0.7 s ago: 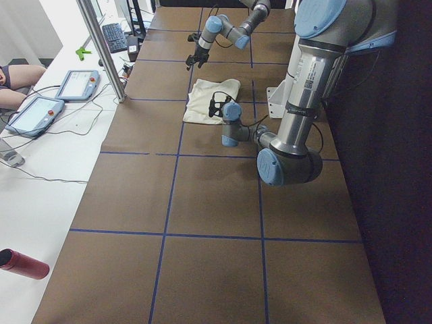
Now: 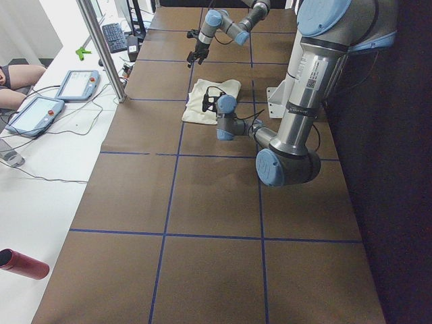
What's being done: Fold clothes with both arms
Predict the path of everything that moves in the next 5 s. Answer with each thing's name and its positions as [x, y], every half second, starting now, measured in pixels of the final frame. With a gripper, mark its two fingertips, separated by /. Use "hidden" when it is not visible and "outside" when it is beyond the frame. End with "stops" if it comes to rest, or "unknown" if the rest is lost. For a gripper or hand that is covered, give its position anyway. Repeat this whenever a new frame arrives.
robot's left gripper: [217, 115]/[220, 99] [208, 104]/[213, 89] [193, 102]/[201, 89] [169, 113]/[183, 102] [136, 147]/[155, 137] [124, 188]/[143, 173] [152, 231]/[165, 208] [163, 234]/[174, 211] [163, 233]/[174, 209] [164, 238]/[176, 215] [164, 237]/[176, 214]
robot's right gripper: [189, 67]/[199, 64] [190, 54]/[197, 48] [188, 35]/[193, 29] [193, 20]/[195, 14] [201, 4]/outside outside outside [220, 1]/outside [216, 3]/outside stops

